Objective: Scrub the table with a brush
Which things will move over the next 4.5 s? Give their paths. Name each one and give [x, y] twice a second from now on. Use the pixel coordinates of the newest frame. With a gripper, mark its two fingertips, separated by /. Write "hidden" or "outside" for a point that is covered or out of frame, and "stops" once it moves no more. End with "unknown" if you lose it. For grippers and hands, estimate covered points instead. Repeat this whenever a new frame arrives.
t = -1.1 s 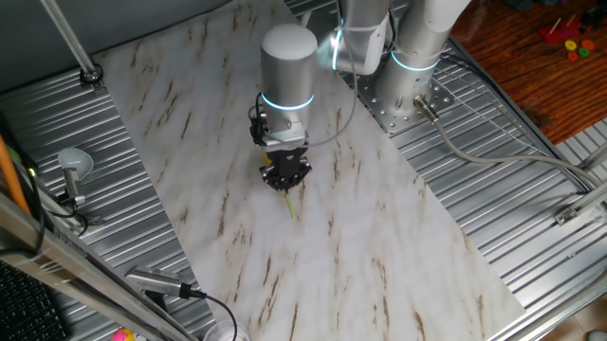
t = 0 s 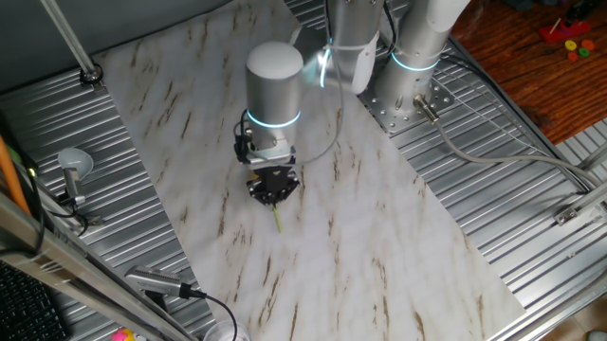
gripper: [274, 208]/[273, 208] [278, 203]/[277, 204] [282, 209]/[281, 209] [281, 212]/[280, 212] [282, 211]/[281, 212] [285, 210]/[278, 212] [273, 195]/[261, 198] [258, 162]/[251, 164] [253, 163]/[253, 163] [260, 164]/[260, 164]

